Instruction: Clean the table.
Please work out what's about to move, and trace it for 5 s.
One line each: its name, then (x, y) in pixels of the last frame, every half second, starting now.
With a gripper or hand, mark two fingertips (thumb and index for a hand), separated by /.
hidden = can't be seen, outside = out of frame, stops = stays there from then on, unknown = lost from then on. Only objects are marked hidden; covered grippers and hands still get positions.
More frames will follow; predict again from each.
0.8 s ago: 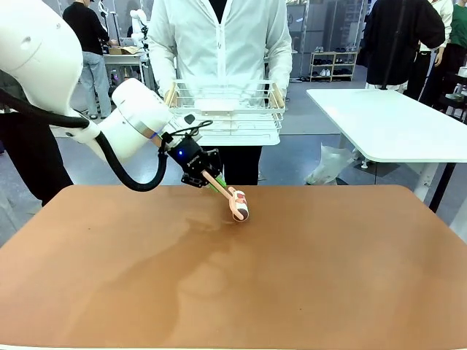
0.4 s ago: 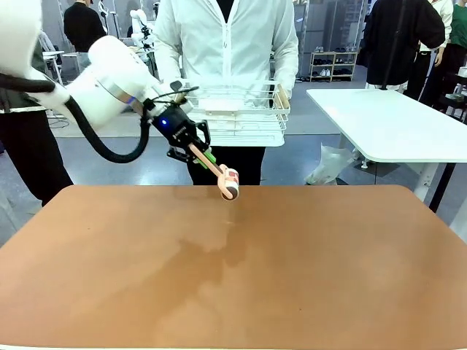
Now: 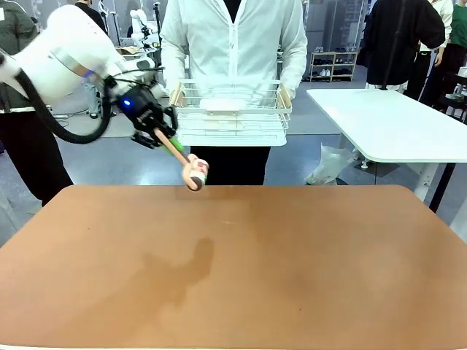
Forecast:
pink lint roller: (186, 163) (98, 142) (67, 140) stops
white wire dish rack: (232, 115) (236, 115) (237, 117) (233, 116) (228, 117) (222, 123) (222, 148) (221, 174) (217, 196) (217, 204) (217, 204)
human hand on the left: (180, 87)/(174, 101) (185, 87)/(180, 102) (188, 88)/(181, 103) (182, 88)/(177, 103) (177, 89)/(172, 104) (172, 95)/(167, 110) (165, 116)/(159, 133) (158, 137)/(151, 156) (152, 151)/(143, 174) (158, 159)/(149, 177) (171, 160)/(171, 170)
human hand on the right: (282, 88)/(285, 105) (287, 90)/(290, 106) (290, 91)/(293, 108) (284, 91)/(287, 108) (280, 91)/(283, 108) (278, 96)/(281, 113) (282, 117)/(287, 135) (287, 139)/(293, 157) (292, 153)/(299, 176) (290, 160)/(297, 179) (281, 157)/(282, 170)
robot's left gripper: (182, 151)/(176, 155) (99, 129)/(93, 132) (60, 125)/(53, 127) stops

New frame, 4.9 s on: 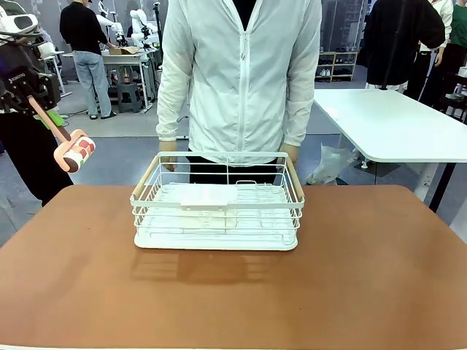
pink lint roller: (67, 140) (68, 139) (69, 138) (70, 137) (77, 150) (84, 163) (90, 176) (93, 192) (94, 200) (93, 203) (91, 208)
human hand on the left: (172, 160)/(172, 171) (168, 157)/(166, 167) (164, 154)/(161, 162) (160, 151)/(155, 157) (168, 151)/(164, 159) (176, 151)/(173, 161) (182, 152)/(181, 162) stops
human hand on the right: (284, 157)/(285, 170) (270, 156)/(272, 168) (256, 155)/(259, 167) (242, 154)/(246, 166) (250, 154)/(253, 165) (257, 153)/(259, 164) (263, 153)/(265, 164) stops
robot's left gripper: (60, 125)/(53, 127) (60, 125)/(53, 127) (60, 125)/(53, 127) (64, 123)/(56, 125) (75, 119)/(68, 123) (83, 140)/(79, 145) (82, 164)/(78, 169) (86, 185)/(82, 190) (89, 183)/(80, 196) (86, 175)/(70, 199) (78, 174)/(58, 198)

